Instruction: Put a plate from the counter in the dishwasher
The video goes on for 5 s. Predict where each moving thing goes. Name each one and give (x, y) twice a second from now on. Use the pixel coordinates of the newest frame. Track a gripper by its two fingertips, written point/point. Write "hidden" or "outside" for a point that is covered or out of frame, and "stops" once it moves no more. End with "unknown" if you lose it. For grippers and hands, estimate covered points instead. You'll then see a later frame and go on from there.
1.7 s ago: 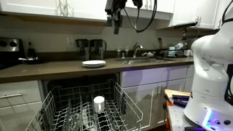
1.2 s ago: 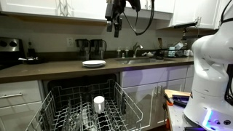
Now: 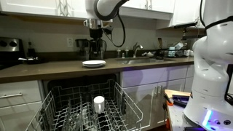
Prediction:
gripper: (99, 51)/(96, 56) (97, 54)/(94, 60) (98, 54)/(94, 61) (98, 54)/(95, 61) (95, 55)/(92, 63) (93, 56)/(90, 64) (94, 57)/(92, 64) (94, 56)/(91, 64) (94, 59)/(92, 64) (94, 60)/(93, 64) (93, 62)/(93, 62)

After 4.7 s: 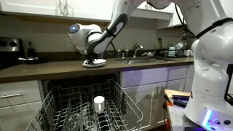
gripper: (94, 61)/(93, 63) (93, 62)/(93, 62) (90, 59)/(89, 61) (91, 56)/(88, 63) (91, 57)/(89, 67) (91, 56)/(88, 65) (91, 54)/(88, 63) (92, 55)/(89, 64) (93, 57)/(91, 64) (93, 60)/(92, 64) (93, 62)/(93, 63)

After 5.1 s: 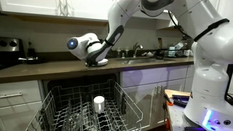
gripper: (93, 62)/(93, 63) (93, 62)/(93, 63) (90, 62)/(90, 62) stops

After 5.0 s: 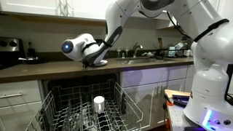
white plate: (96, 62) (96, 60) (96, 58) (95, 59) (94, 62) (92, 63) (90, 63) (87, 62) (84, 62) (84, 66) (84, 70)
gripper: (89, 62)/(89, 62) (91, 61)/(90, 61) (90, 58)/(90, 59) (89, 59)/(89, 60) (88, 64)/(88, 64) (86, 65)/(86, 66) (83, 65)/(83, 66) (78, 65)/(78, 66) (77, 65)/(76, 65) (76, 69)/(76, 70) (75, 72)/(75, 73)

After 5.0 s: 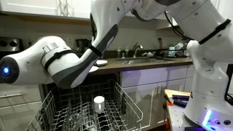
white plate: (84, 70) (83, 74) (81, 79) (80, 84) (81, 87) (84, 95) (90, 98) (97, 98) (100, 100) (103, 101) (105, 102)
gripper: (75, 72)/(75, 73) (75, 76)/(75, 77) (71, 80)/(71, 81) (70, 83)/(70, 84) (71, 86)/(70, 87) (72, 96)/(72, 97) (81, 97)/(81, 98) (91, 95)/(90, 96) (96, 98)/(96, 99) (98, 98)/(97, 99) (101, 102)/(101, 103)

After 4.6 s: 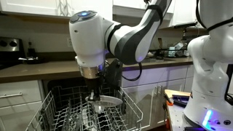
white plate: (104, 101) (105, 103) (107, 104) (105, 107) (105, 111) (108, 113) (107, 116) (107, 118) (106, 121) (106, 123) (106, 126)
gripper: (98, 98)/(98, 99) (102, 102)/(102, 103) (108, 100)/(108, 101) (103, 100)/(103, 101) (104, 105)/(105, 106) (107, 106)/(107, 107) (106, 108)/(107, 109) (106, 112)/(106, 112) (105, 114)/(105, 115) (105, 116)/(105, 117) (105, 114)/(106, 118)

